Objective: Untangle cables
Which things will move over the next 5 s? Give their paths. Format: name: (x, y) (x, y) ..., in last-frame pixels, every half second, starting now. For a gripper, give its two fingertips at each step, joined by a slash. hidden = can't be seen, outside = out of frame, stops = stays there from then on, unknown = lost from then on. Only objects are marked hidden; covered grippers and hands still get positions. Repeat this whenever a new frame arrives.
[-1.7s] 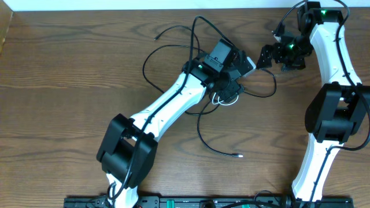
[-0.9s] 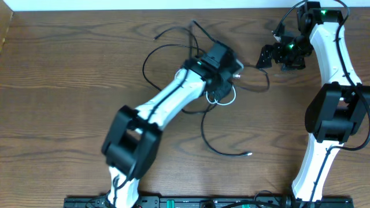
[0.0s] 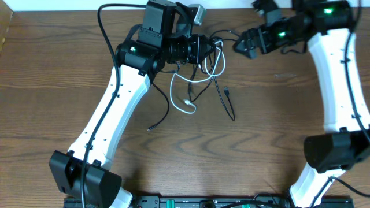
white cable: (198, 77) (202, 80) (213, 78) (232, 67) (233, 69) (232, 71) (238, 84) (242, 80) (246, 77) stops
thin black cable: (182, 81) (183, 81) (186, 82) (192, 84) (194, 82) (194, 85) (187, 95) (192, 91) (197, 88) stops
black USB cable: (209, 74) (210, 75) (212, 74) (216, 71) (219, 70) (223, 70) (227, 75) (236, 72) (243, 69) stops
robot's left gripper: (214, 47)/(215, 47) (215, 55)/(216, 55) (209, 56)/(210, 56) (183, 56)/(184, 56) (168, 57)/(169, 57) (194, 39)/(194, 40) outside (158, 18)/(159, 18) (190, 41)/(191, 41) (185, 46)/(186, 46) (182, 47)/(190, 46)
robot's right gripper: (232, 50)/(254, 40) (226, 61)/(235, 53) (249, 49)/(249, 49) (285, 52)/(285, 52) (286, 62)/(286, 62) (293, 63)/(293, 63) (313, 82)/(313, 82) (285, 76)/(311, 83) (261, 44)/(283, 45) (251, 63)/(257, 63) (243, 65)/(243, 65)

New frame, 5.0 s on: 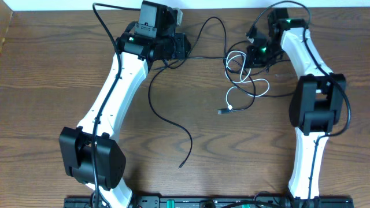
white cable: (245, 78) (246, 74) (247, 71) (247, 65) (246, 58) (224, 50) (207, 41) (205, 37) (206, 35) (222, 28) (244, 26)
black USB cable: (243, 69) (242, 69) (242, 68) (241, 68) (240, 68) (238, 68) (235, 67) (235, 66) (235, 66) (231, 68) (226, 72)
robot's left gripper: (182, 47)/(190, 46) (192, 44)/(208, 44) (209, 46)/(226, 49) (230, 33)/(246, 43) (242, 40)/(242, 40) (211, 3)/(212, 4) outside outside outside (160, 13)/(171, 8) (165, 29)/(177, 25)
robot's right gripper: (243, 65)/(243, 65) (238, 36)/(238, 36) (236, 21)/(236, 21) outside outside outside/(295, 7) (242, 26)/(266, 20) (220, 50)/(232, 31) (205, 31)/(205, 31) outside outside

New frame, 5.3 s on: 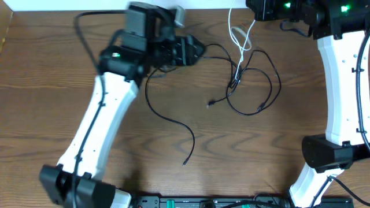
white cable: (241, 36) (246, 35) (250, 33) (253, 31) (280, 21) (274, 24) (317, 21) (365, 24) (359, 61) stops
thin black cable: (199, 92) (199, 92) (199, 92) (199, 92) (202, 90) (209, 89) stops
black USB cable: (228, 74) (228, 74) (228, 74) (228, 73) (228, 70) (238, 71) stops
robot's left gripper: (192, 48)/(207, 49) (216, 66)/(230, 73) (231, 82)/(243, 90) (234, 82)/(241, 87) (234, 82)/(240, 86) (232, 82)/(239, 86) (220, 77)/(229, 81) (200, 69)/(212, 73) (199, 71)/(212, 75) (197, 70)/(215, 76) (179, 65)/(198, 68)
robot's right gripper: (248, 2)/(248, 2) (264, 1)/(264, 1) (263, 2)/(263, 2) outside outside outside outside outside outside (340, 23)/(366, 36) (294, 34)/(316, 39)

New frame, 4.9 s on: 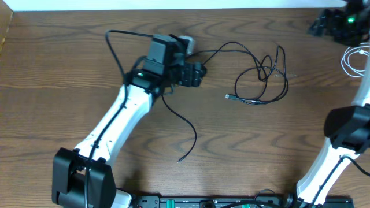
thin black cable: (210, 89) (210, 89) (210, 89) (208, 88) (206, 86) (208, 86) (209, 86) (208, 86) (201, 84) (195, 82) (192, 84)
black USB cable: (240, 72) (240, 72) (240, 72) (237, 69) (233, 59) (234, 57) (235, 57) (233, 57) (223, 55) (214, 52) (200, 56)
robot's left gripper: (186, 66)/(206, 71) (165, 66)/(184, 66) (166, 67)/(185, 66) (177, 59)/(198, 61) (197, 55)/(217, 60) (216, 64)/(236, 72) (219, 65)/(238, 71) (227, 67)/(241, 84) (241, 76)/(242, 77) (182, 31)/(183, 32) (75, 19)/(76, 19)
robot's right gripper: (307, 31)/(331, 38) (271, 46)/(290, 48) (276, 56)/(282, 58) (261, 51)/(261, 51) (262, 26)/(262, 26) (262, 27)/(262, 27) (263, 29)/(263, 29) (263, 29)/(263, 29) (264, 29)/(264, 29) (280, 31)/(280, 31) (278, 51)/(278, 51)

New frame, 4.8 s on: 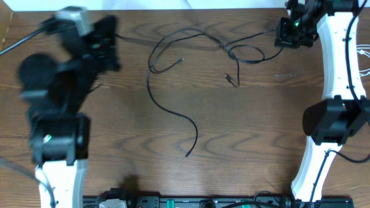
thin black cable: (191, 81) (193, 88) (195, 95) (195, 95) (195, 95) (196, 96) (196, 97) (227, 80) (298, 59) (349, 64) (361, 91)
black USB cable: (208, 51) (188, 64) (169, 78) (171, 81) (172, 83) (175, 85) (178, 89) (179, 90) (180, 81) (181, 77) (186, 77)
robot's left gripper: (114, 17)/(115, 17) (61, 20)/(63, 20) (65, 18)/(66, 18) (77, 38)/(78, 37) (87, 51)/(88, 51) (110, 54)/(111, 54) (125, 55)/(126, 54) (116, 56)/(117, 56) (73, 62)/(74, 61) (70, 64)/(71, 63) (129, 56)/(130, 56)
robot's right gripper: (276, 44)/(276, 44) (270, 59)/(293, 63) (240, 45)/(261, 43) (212, 55)/(225, 49) (206, 62)/(216, 56) (206, 61)/(212, 58) (213, 64)/(213, 64) (259, 19)/(259, 19) (362, 27)/(362, 27) outside outside

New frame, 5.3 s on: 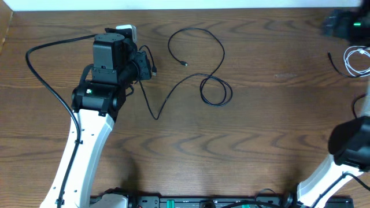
black USB cable: (191, 76) (192, 77) (196, 78) (199, 80) (215, 81) (272, 76) (335, 77) (336, 80) (336, 82) stops
robot's left gripper: (142, 55)/(143, 55) (146, 64)/(147, 64) (155, 76)/(172, 72) (146, 75)/(171, 69) stops
robot's right gripper: (318, 26)/(349, 33) (247, 59)/(269, 56) (219, 83)/(236, 76) (218, 93)/(230, 87) (240, 90)/(240, 90) (343, 55)/(343, 55) outside (357, 32)/outside (301, 41)/(333, 44) (309, 57)/(346, 60) (320, 55)/(363, 55)

